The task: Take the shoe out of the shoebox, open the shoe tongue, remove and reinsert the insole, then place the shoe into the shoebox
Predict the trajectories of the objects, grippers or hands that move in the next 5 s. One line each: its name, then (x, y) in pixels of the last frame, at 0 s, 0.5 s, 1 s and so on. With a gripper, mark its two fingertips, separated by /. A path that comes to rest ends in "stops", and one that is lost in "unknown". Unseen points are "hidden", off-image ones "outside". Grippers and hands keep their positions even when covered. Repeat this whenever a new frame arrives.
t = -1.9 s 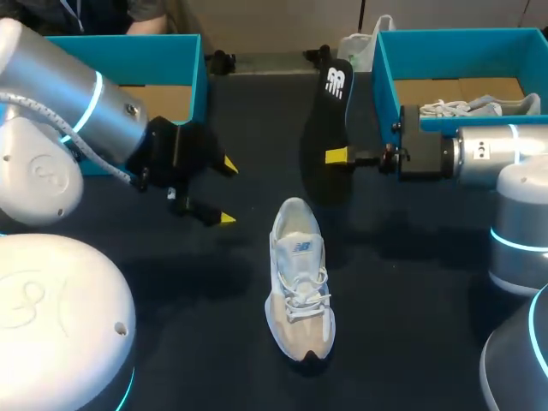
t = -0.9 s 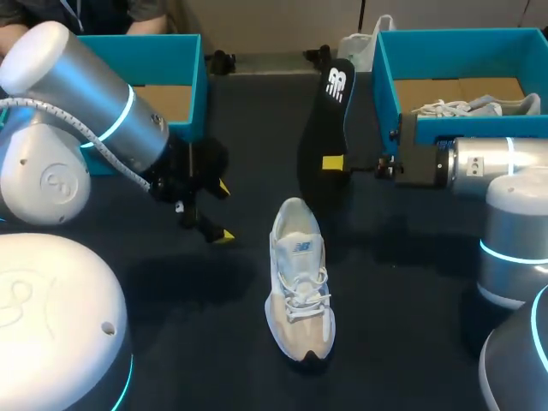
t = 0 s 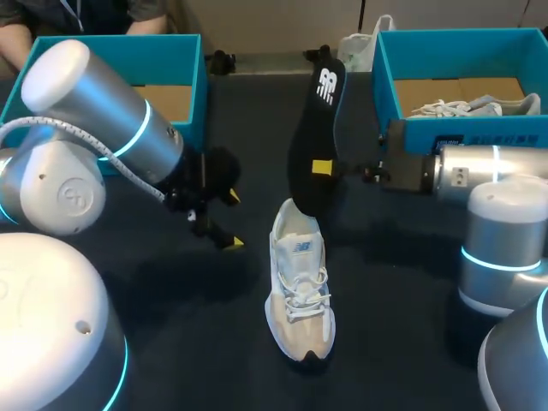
black insole: (316, 142) (315, 142) (313, 146) (309, 151) (303, 155) (296, 158) (292, 161) (294, 169) (294, 173) (294, 180) (294, 189)
robot's left gripper: (235, 206)/(239, 244) (236, 206)/(240, 244) (236, 212)/(238, 250) (251, 217)/(253, 253) stops
robot's right gripper: (313, 168)/(313, 168) (312, 168)/(313, 168) (310, 174)/(311, 173) (308, 181)/(308, 180) (300, 184)/(301, 183) (293, 183)/(293, 183) (291, 189)/(292, 189) (293, 197)/(293, 196) (293, 202)/(293, 202) (291, 207)/(291, 207) (294, 217)/(294, 217)

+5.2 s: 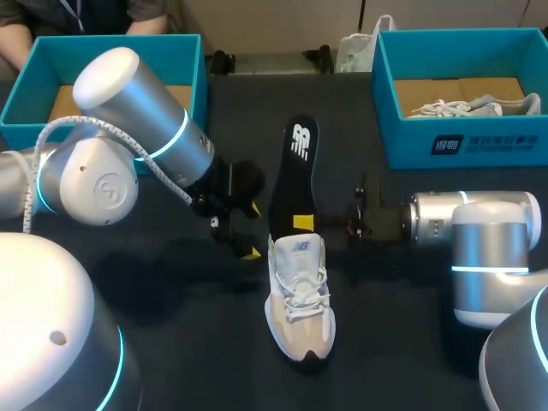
black insole: (294, 193) (294, 193) (294, 212) (291, 212) (293, 210) (294, 209) (294, 213) (294, 216) (294, 223) (295, 230) (295, 238)
robot's right gripper: (294, 223)/(294, 222) (293, 223)/(294, 223) (294, 241)/(294, 241) (290, 244)/(291, 242) (289, 242)/(289, 237) (287, 239)/(287, 231) (284, 221)/(284, 215) (284, 212)/(284, 211) (286, 240)/(286, 239) (282, 240)/(284, 234) (283, 221)/(284, 220)

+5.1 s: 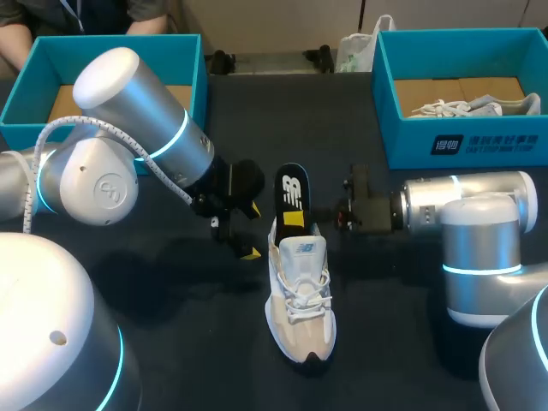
black insole: (295, 240) (295, 252) (295, 262) (295, 268) (296, 274) (296, 279) (296, 281) stops
robot's left gripper: (255, 220)/(256, 255) (255, 220)/(256, 255) (255, 220)/(256, 255) (255, 220)/(256, 255) (255, 220)/(256, 255) (255, 220)/(256, 255) (255, 220)/(256, 255) (255, 220)/(256, 255) (255, 217)/(256, 253) (243, 203)/(245, 239) (207, 179)/(208, 215)
robot's right gripper: (284, 220)/(284, 219) (285, 242)/(285, 242) (281, 241)/(284, 238) (283, 224)/(285, 222) (284, 240)/(284, 240) (280, 241)/(283, 238) (286, 229)/(287, 228) (283, 249)/(283, 249) (283, 238)/(290, 233) (298, 225)/(306, 220) (323, 201)/(334, 197)

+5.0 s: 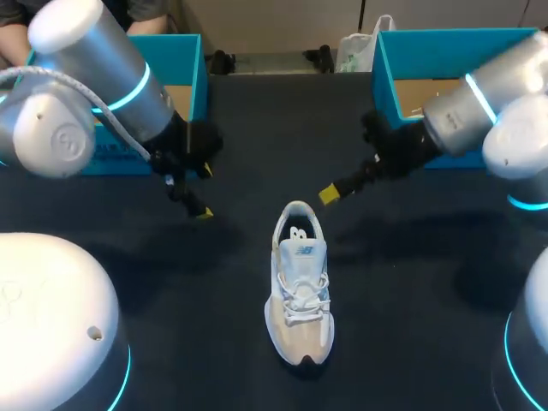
robot's left gripper: (207, 179)/(208, 215) (173, 151)/(171, 182) (142, 124)/(122, 155) stops
robot's right gripper: (323, 201)/(334, 197) (345, 169)/(359, 167) (330, 170)/(330, 170) (332, 173)/(332, 173) (302, 205)/(302, 205) (297, 208)/(297, 208) (298, 215)/(298, 215) (286, 225)/(286, 225) (292, 229)/(292, 229) (305, 235)/(305, 235) (310, 251)/(310, 251)

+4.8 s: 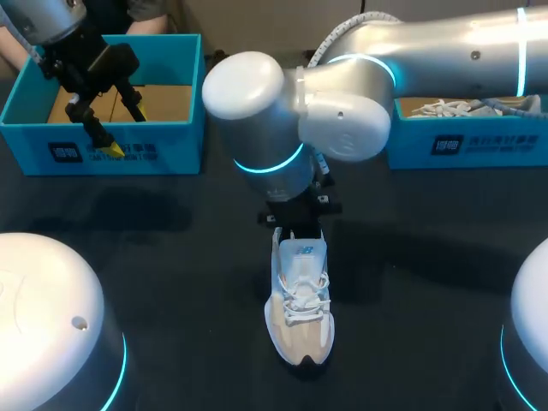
robot's right gripper: (312, 245)/(312, 245) (308, 251)/(308, 251) (314, 258)/(314, 258) (301, 256)/(301, 256) (292, 257)/(292, 257) (294, 249)/(294, 249) (289, 255)/(303, 254) (272, 259)/(318, 256) (273, 254)/(319, 250) (271, 263)/(319, 259) (267, 281)/(319, 277)

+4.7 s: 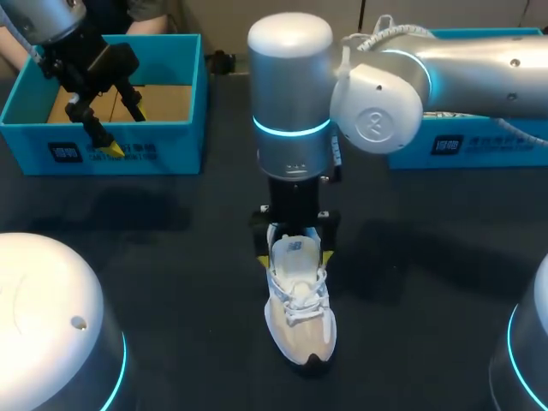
robot's right gripper: (270, 267)/(319, 263) (271, 291)/(324, 288) (291, 297)/(312, 296) (297, 261)/(307, 259) (294, 260)/(306, 258) (290, 260)/(302, 258) (285, 245)/(299, 239) (290, 245)/(317, 213) (314, 240)/(320, 202) (301, 226)/(305, 188) (288, 225)/(286, 188)

